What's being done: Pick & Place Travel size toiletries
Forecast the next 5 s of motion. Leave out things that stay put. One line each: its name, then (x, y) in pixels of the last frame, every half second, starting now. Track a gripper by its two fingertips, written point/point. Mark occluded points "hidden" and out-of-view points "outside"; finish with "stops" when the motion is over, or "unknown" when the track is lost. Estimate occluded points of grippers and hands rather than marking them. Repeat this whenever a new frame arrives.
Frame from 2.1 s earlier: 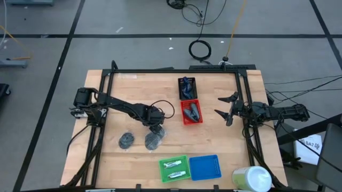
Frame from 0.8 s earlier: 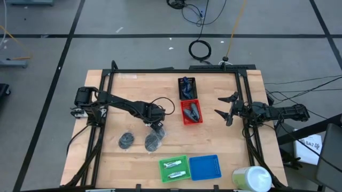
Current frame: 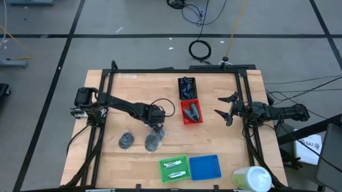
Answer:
small white toothpaste tube: (152, 123) hidden hidden hidden (172, 150) (177, 161) hidden hidden (175, 165) (177, 168) (178, 169)
robot's left gripper: (150, 120)/(153, 123) (151, 120)/(153, 122) (149, 121)/(151, 123) (160, 133)/(161, 135) (172, 153)/(171, 156) (175, 162)/(174, 166) (174, 165)/(174, 168) (174, 164)/(173, 168) (173, 166)/(173, 169) (176, 171)/(176, 174) (177, 169)/(176, 172)

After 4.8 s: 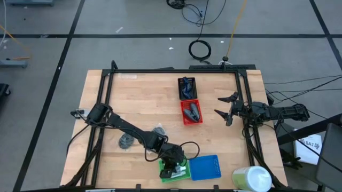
round dark item in clear wrapper: (126, 141) (126, 141) hidden hidden (128, 140) (130, 140) (133, 139) stops
robot's left gripper: (177, 169)/(176, 172) (177, 168)/(177, 173) (171, 153)/(171, 163) (134, 137)/(139, 144) (119, 138)/(125, 144) (122, 138)/(128, 143) (129, 143)/(130, 144) (138, 138)/(138, 138) (122, 129)/(124, 131) (119, 126)/(125, 131) (128, 129)/(133, 133)

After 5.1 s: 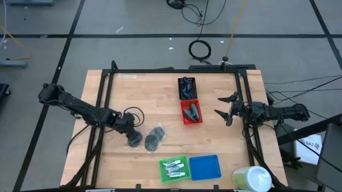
round dark item in clear wrapper: (135, 139) (135, 140) (136, 141) (144, 132) (147, 105) (160, 105) (166, 105) (173, 104) (176, 103) (177, 103) (181, 111)
robot's left gripper: (130, 130)/(134, 134) (133, 132)/(136, 135) (136, 135)/(136, 135) (144, 125)/(144, 125) (143, 100)/(143, 100) (154, 99)/(154, 99) (164, 99)/(164, 99) (169, 98)/(169, 98) (174, 97)/(174, 97) (174, 97)/(174, 97) (174, 98)/(175, 102)
robot's right gripper: (215, 109)/(218, 98) (215, 109)/(218, 98) (215, 109)/(218, 98) (215, 109)/(218, 98) (216, 107)/(218, 97) (215, 106)/(217, 97) (211, 100)/(215, 91) (190, 105)/(194, 94) (178, 108)/(180, 98) (178, 104)/(179, 100) (179, 104)/(179, 103)

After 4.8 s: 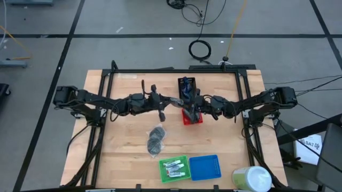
round dark item in clear wrapper: (177, 103) (187, 124) (196, 145) (203, 162) (205, 166) stops
round dark item in clear wrapper: (157, 134) (157, 134) (157, 134) (157, 134) (157, 134) (157, 134) (157, 134) (157, 134) (159, 134) (160, 131) (159, 126)
robot's left gripper: (175, 98)/(175, 99) (167, 94)/(170, 106) (160, 92)/(165, 103) (157, 88)/(164, 98) (154, 89)/(162, 98) (154, 89)/(162, 98) (154, 92)/(162, 100) (157, 121)/(161, 130) (153, 124)/(158, 133) (154, 125)/(158, 133) (157, 127)/(157, 127)
robot's right gripper: (178, 103)/(179, 102) (185, 109)/(185, 108) (204, 146)/(203, 146) (206, 163)/(206, 162) (210, 170)/(208, 167) (211, 171)/(206, 165) (209, 170)/(205, 163) (206, 162)/(202, 156) stops

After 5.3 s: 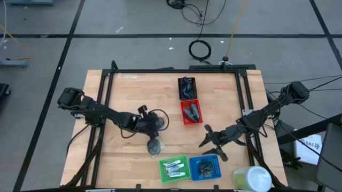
round dark item in clear wrapper: (158, 123) (164, 122) (171, 121) (174, 121) (176, 122) (179, 123) (187, 137) (196, 153) (204, 167) (206, 168) (207, 169)
robot's left gripper: (158, 119)/(158, 119) (167, 115)/(167, 115) (171, 118)/(171, 118) (173, 118)/(173, 118) (175, 119)/(175, 119) (176, 121)/(176, 121) (173, 116)/(176, 125) (165, 109)/(171, 118) (168, 109)/(172, 116) stops
robot's right gripper: (202, 154)/(199, 147) (194, 135)/(194, 127) (180, 128)/(181, 117) (175, 124)/(176, 115) (174, 123)/(174, 120) (174, 125)/(174, 124) (179, 127)/(179, 126) (202, 158)/(202, 157) (205, 166)/(204, 165) (208, 169)/(207, 166) (213, 179)/(207, 172)

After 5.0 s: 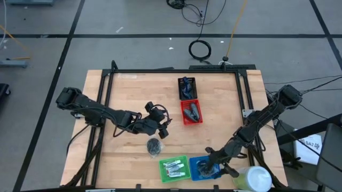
round dark item in clear wrapper: (154, 147) (154, 147) (154, 147) hidden hidden hidden hidden hidden hidden hidden (173, 129)
robot's left gripper: (168, 111)/(173, 118) (165, 124)/(168, 131) (151, 136)/(157, 141) (148, 143)/(154, 147) (139, 135)/(146, 139) (134, 130)/(141, 133) (137, 135)/(143, 137) (139, 134)/(143, 136) (148, 128)/(148, 128) (171, 131)/(171, 131) (171, 127)/(171, 127)
robot's right gripper: (213, 179)/(207, 172) (216, 178)/(210, 171) (213, 168)/(208, 160) (212, 163)/(207, 155) (212, 163)/(207, 155) (212, 163)/(207, 155) (212, 163)/(207, 155) (212, 162)/(207, 155) (210, 159)/(206, 152) (194, 144)/(193, 137) (184, 132)/(185, 122)

